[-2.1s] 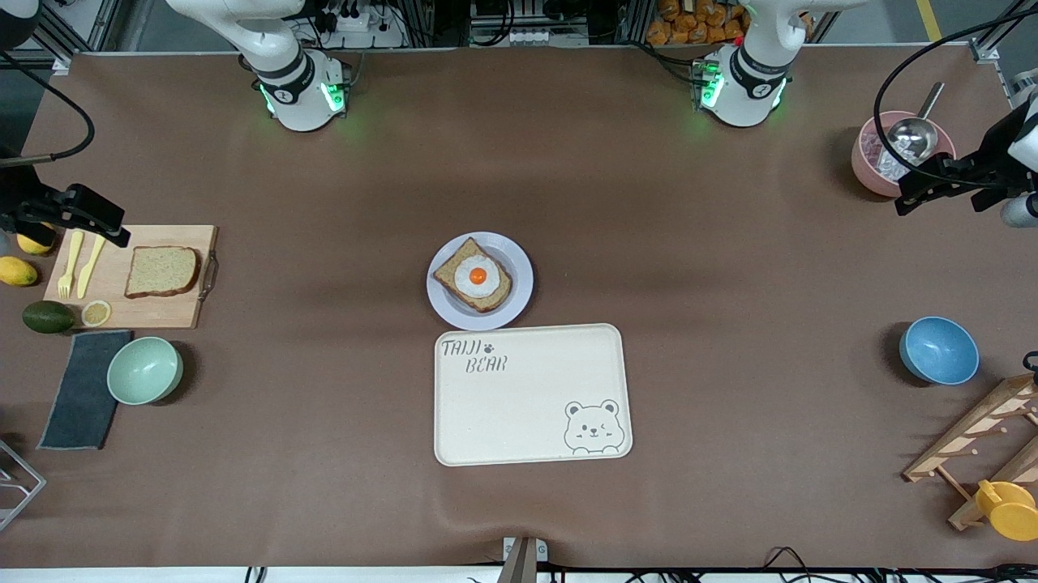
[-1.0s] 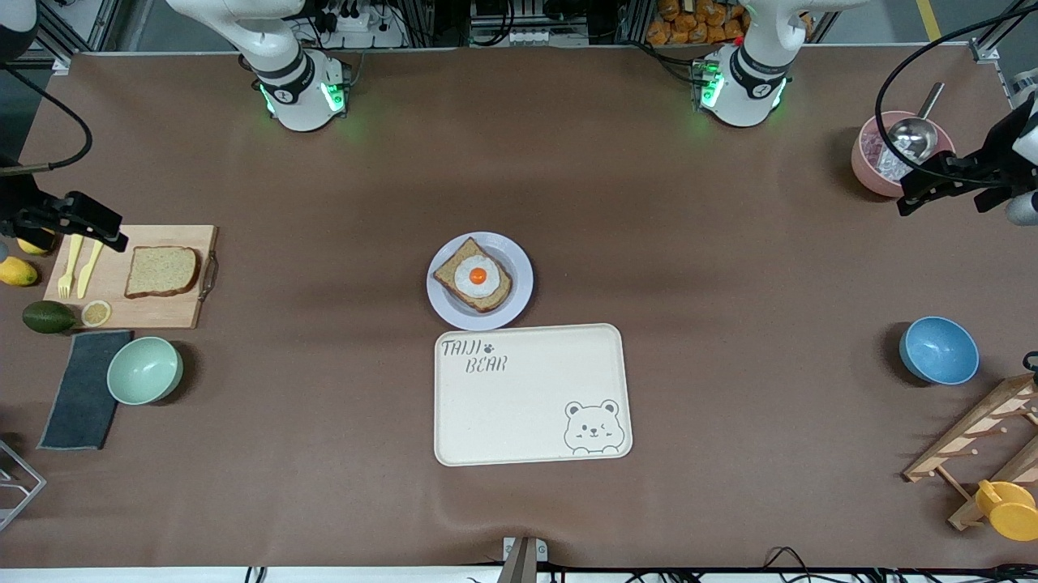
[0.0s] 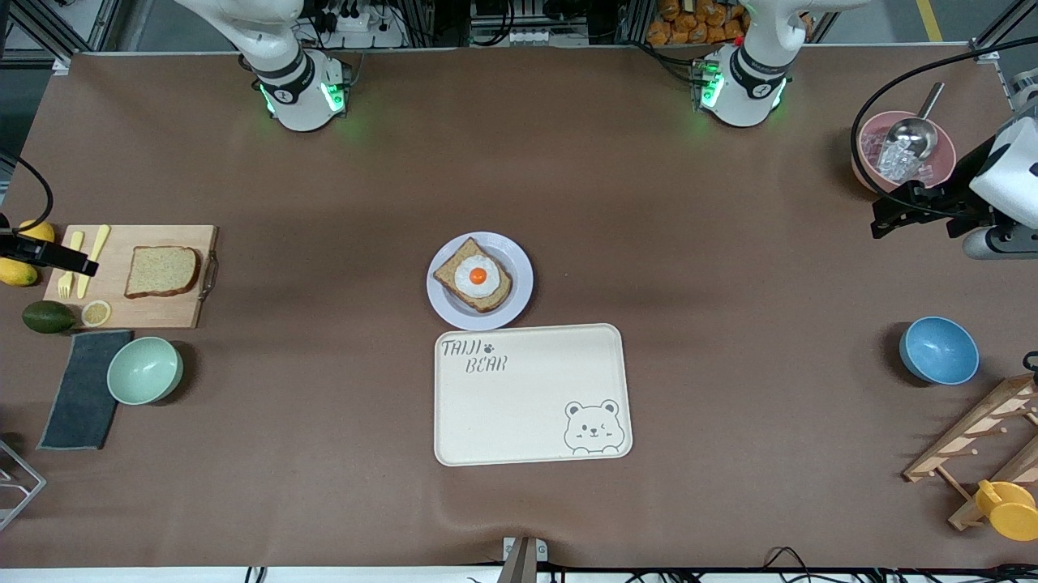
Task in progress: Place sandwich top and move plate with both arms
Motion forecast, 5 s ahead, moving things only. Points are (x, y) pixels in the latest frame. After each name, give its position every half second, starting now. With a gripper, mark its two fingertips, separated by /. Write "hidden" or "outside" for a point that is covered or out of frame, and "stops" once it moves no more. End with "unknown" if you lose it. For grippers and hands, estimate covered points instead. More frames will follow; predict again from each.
robot's right gripper: (40, 258)/(93, 269) (63, 265)/(110, 271) (76, 277)/(114, 280) (88, 287)/(117, 287) (95, 290)/(118, 287) (105, 289)/(126, 285) (114, 288)/(130, 284) (127, 284)/(134, 282) (130, 284)/(131, 284) (129, 286)/(130, 286) (138, 286)/(139, 286)

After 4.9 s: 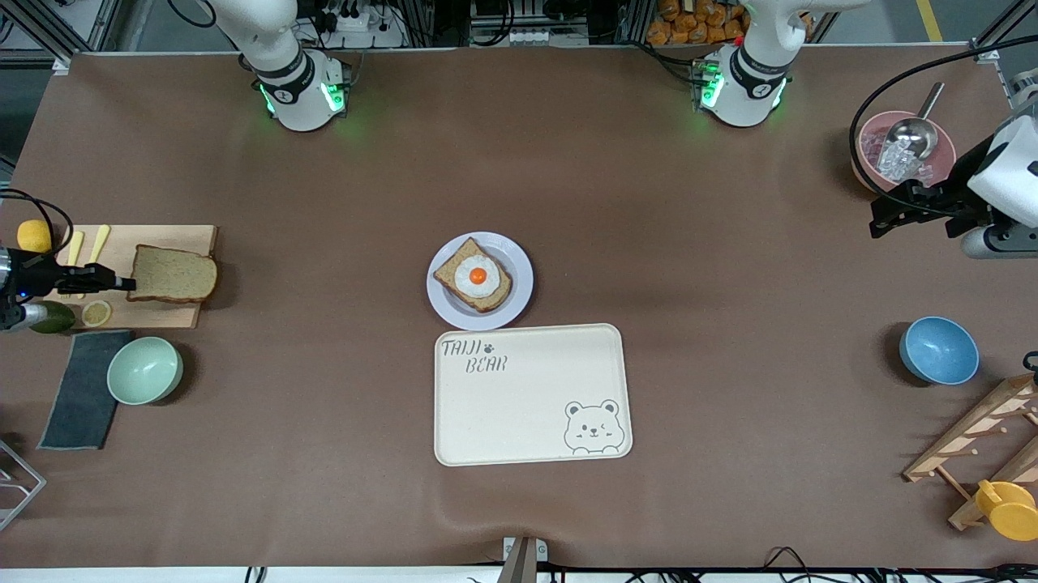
plain bread slice: (172, 274) (217, 279) (281, 276) (351, 274) (412, 275) (451, 274) (469, 272) (476, 269) stops
robot's right gripper: (134, 285)/(135, 285) (175, 298)/(176, 297) (247, 295)/(248, 295) (311, 284)/(312, 284) (381, 281)/(382, 281) (426, 279)/(427, 279) (437, 276)/(438, 277) (443, 270)/(444, 270) (446, 271)/(447, 271) (441, 272)/(447, 272) (435, 272)/(451, 273)

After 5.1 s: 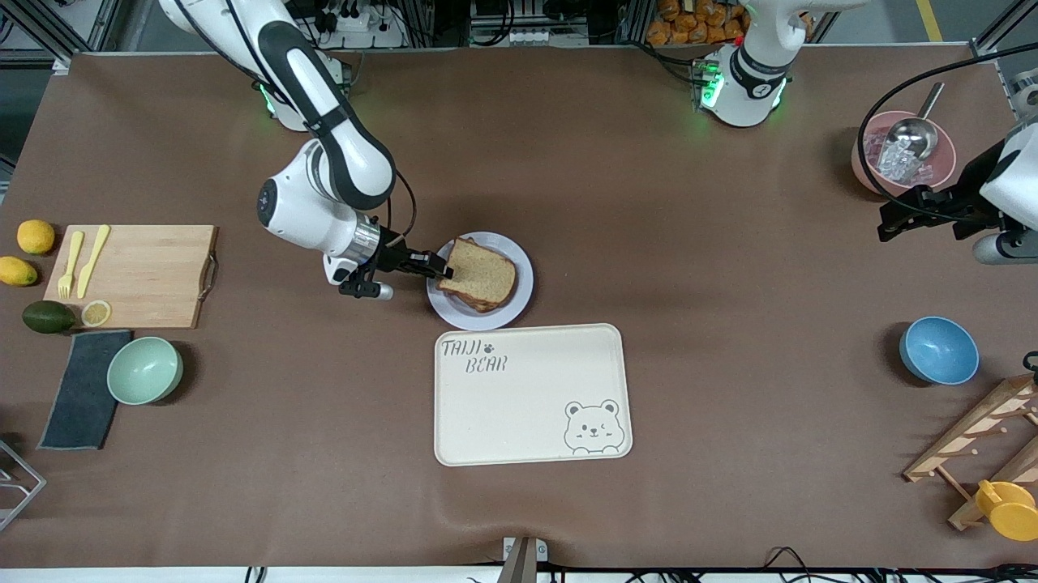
robot's left gripper: (884, 235)/(953, 233) (883, 235)/(952, 233) (882, 235)/(952, 233) (884, 235)/(953, 233) (875, 236)/(944, 235) (845, 244)/(911, 245) (827, 250)/(888, 255) (781, 270)/(831, 277) (697, 278)/(736, 289) (639, 286)/(671, 299) (586, 272)/(610, 279)
robot's right gripper: (435, 273)/(451, 273) (420, 290)/(437, 290) (373, 315)/(390, 314) (283, 332)/(305, 328) (178, 327)/(204, 323) (113, 299)/(149, 293) (64, 251)/(113, 246) (92, 252)/(143, 247) (70, 252)/(136, 248) (38, 239)/(109, 237) (34, 240)/(106, 239)

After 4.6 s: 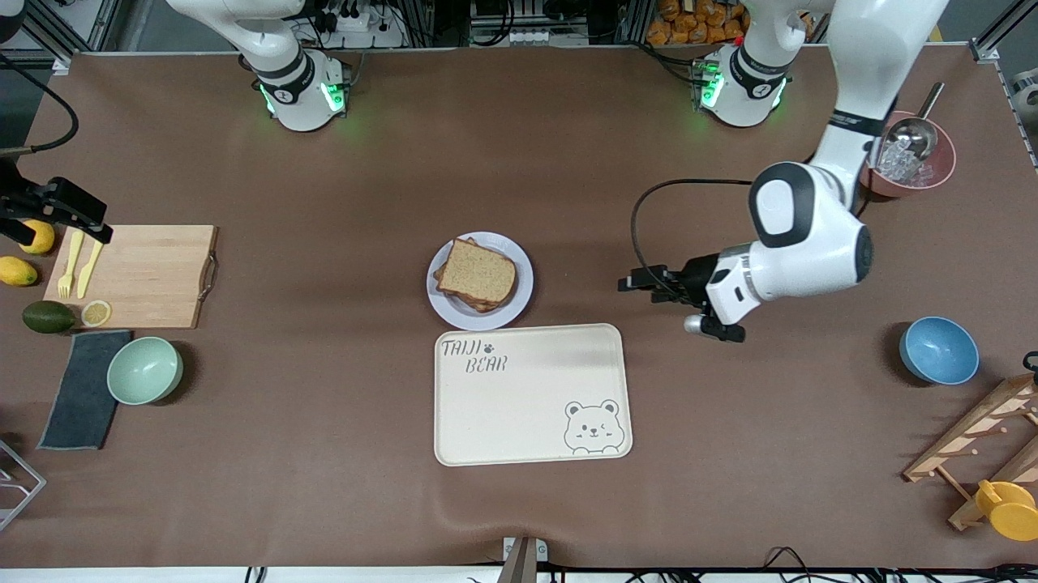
plain bread slice: (478, 272) (478, 272) (478, 272) (478, 272) (478, 272) (478, 272) (472, 272) (464, 280) (458, 292) (475, 320) (496, 350)
round white plate: (480, 280) (480, 280) (480, 280) (480, 280) (480, 280) (480, 280) (475, 282) (469, 288) (464, 298) (482, 326) (501, 356)
bread slice with fried egg: (474, 275) (474, 275) (474, 275) (474, 275) (474, 275) (474, 275) (470, 275) (464, 283) (460, 294) (476, 321) (494, 351)
robot's left gripper: (619, 287)/(650, 296) (578, 272)/(599, 280) (551, 276)/(566, 284) (533, 283)/(544, 290) (525, 278)/(534, 283) (524, 280)/(528, 283) (520, 283)/(521, 284) (513, 286)/(514, 287) (509, 295)/(510, 296) (513, 301)/(514, 302) (552, 336)/(552, 336)

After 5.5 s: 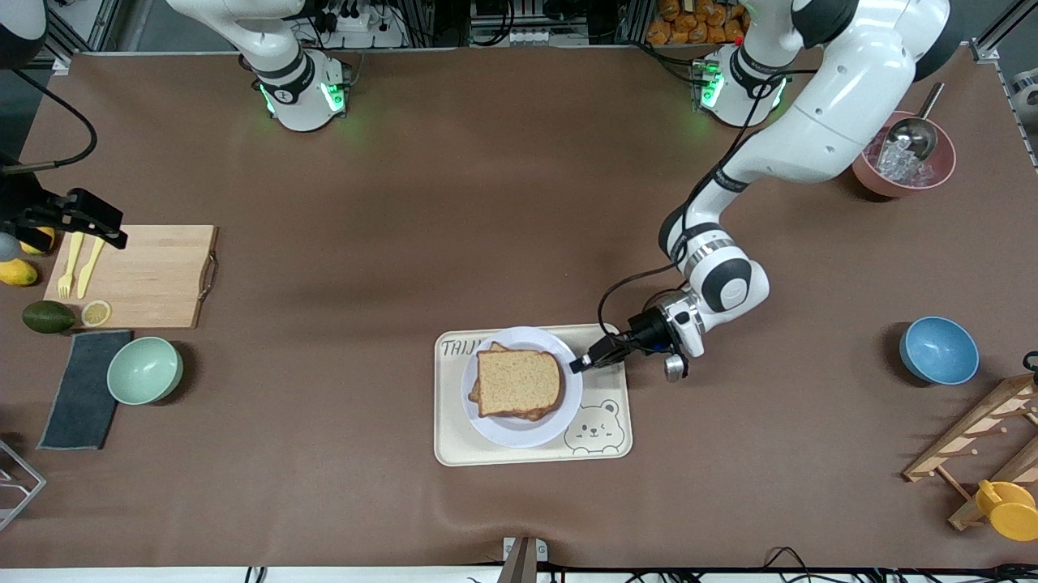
plain bread slice: (517, 382) (527, 390) (535, 395) stops
bread slice with fried egg: (514, 382) (523, 390) (530, 395) stops
robot's left gripper: (572, 371)/(572, 372) (584, 383)/(585, 383) (584, 381)/(587, 383) (580, 377)/(591, 381) (574, 374)/(589, 376) (573, 373)/(591, 376) (563, 362)/(587, 370) (591, 350)/(622, 362) (619, 361)/(650, 384) (616, 377)/(654, 405) (651, 358)/(697, 385)

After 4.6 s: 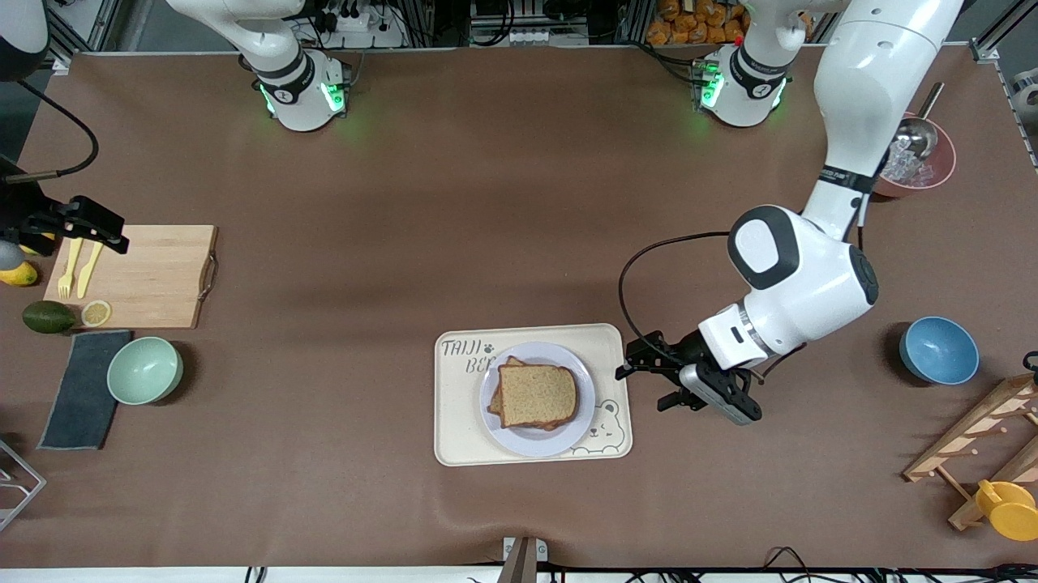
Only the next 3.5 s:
robot's left gripper: (618, 377)/(657, 406) (660, 352)/(708, 378) (745, 283)/(807, 301) (845, 243)/(920, 251) (873, 220)/(948, 223) (900, 197)/(976, 198) (921, 186)/(996, 183) (934, 186)/(1010, 182)

